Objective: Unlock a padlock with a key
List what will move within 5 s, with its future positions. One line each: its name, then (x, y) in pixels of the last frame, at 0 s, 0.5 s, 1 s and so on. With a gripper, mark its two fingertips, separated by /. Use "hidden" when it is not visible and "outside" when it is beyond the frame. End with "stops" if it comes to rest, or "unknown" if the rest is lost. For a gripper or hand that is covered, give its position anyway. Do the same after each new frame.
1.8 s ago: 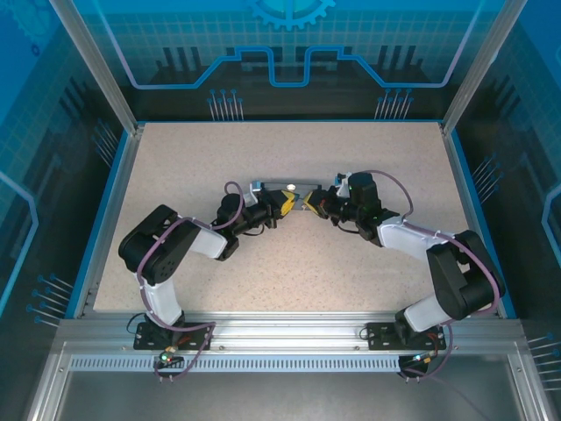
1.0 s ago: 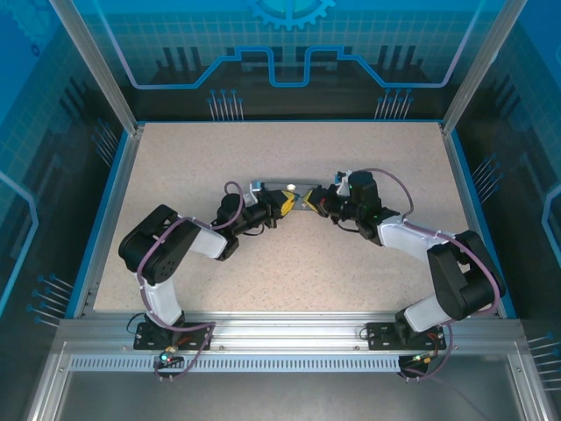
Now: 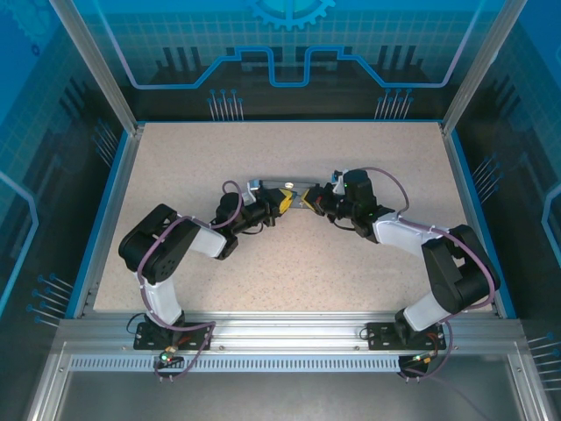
robot's right gripper: (304, 195)/(304, 195) (304, 195)/(304, 195) (303, 195)/(303, 195) (301, 193)/(301, 193) (303, 190)/(303, 190) (301, 189)/(301, 189) (296, 190)/(296, 190) (289, 187)/(296, 200) (294, 195)/(311, 211) (304, 195)/(316, 193) (298, 203)/(306, 197)

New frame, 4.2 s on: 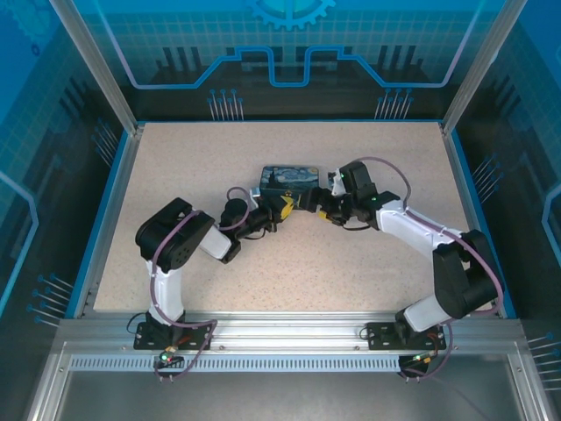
robot's right gripper: (301, 202)/(320, 212) (306, 197)/(316, 193) (298, 205)/(305, 199) (298, 205)/(304, 199) (301, 204)/(306, 200) (302, 203)/(305, 200) (303, 201)/(304, 201) (303, 202)/(315, 193) (303, 207)/(311, 198) (300, 203)/(308, 194) (303, 199)/(303, 199)

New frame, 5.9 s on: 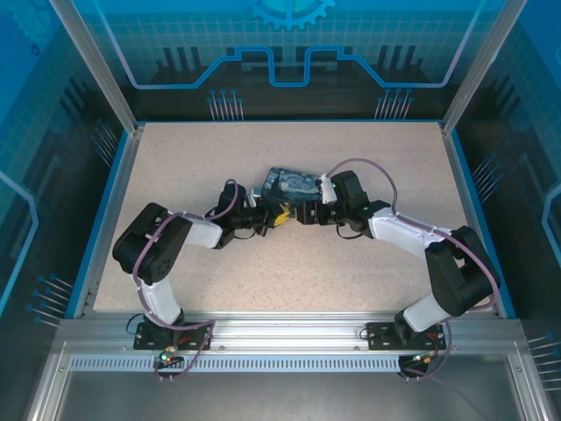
small blue padlock: (290, 209) (300, 209) (303, 209) stops
small silver key: (296, 215) (305, 221) stops
robot's left gripper: (289, 211)/(289, 211) (288, 230)/(295, 220) (264, 208)/(283, 197) (245, 188)/(269, 177) (240, 188)/(265, 176) (240, 189)/(264, 177) (240, 191)/(263, 176) (240, 191)/(263, 176) (243, 188)/(267, 175) (240, 190)/(267, 181) (241, 190)/(270, 186)
robot's right gripper: (299, 210)/(315, 210) (303, 201)/(318, 204) (302, 187)/(317, 192) (309, 195)/(323, 198) (308, 205)/(322, 205) (302, 211)/(315, 209) (301, 212)/(312, 210) (305, 212)/(310, 211) (307, 213)/(308, 213) stops

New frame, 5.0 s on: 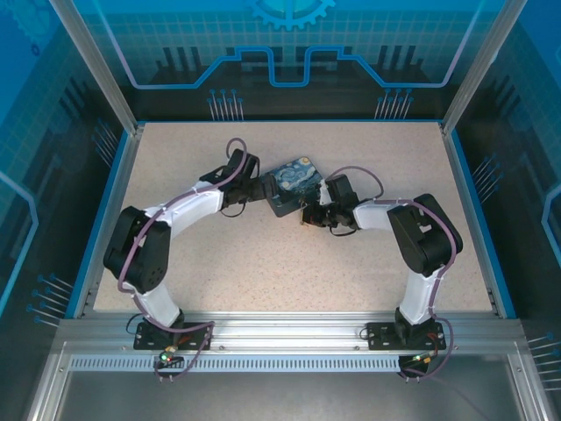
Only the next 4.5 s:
small blue padlock: (305, 210) (306, 210) (306, 208) (306, 205) (307, 202) (309, 200) (314, 198) (316, 195) (319, 192) (323, 195)
small silver key: (306, 222) (306, 222) (305, 220) (304, 218) (304, 215) (305, 210) (309, 210) (312, 208) (315, 202) (319, 204)
robot's left gripper: (241, 190)/(270, 186) (244, 190)/(273, 190) (243, 190)/(273, 190) (244, 190)/(273, 190) (245, 191)/(274, 191) (248, 192)/(277, 192) stops
robot's right gripper: (305, 216)/(306, 216) (305, 216)/(306, 216) (306, 215)/(307, 216) (305, 208)/(305, 209) (304, 207)/(305, 208) (310, 202)/(311, 203) (316, 202)/(317, 202) (317, 200)/(318, 201) (319, 193)/(320, 193) (323, 198)/(324, 199)

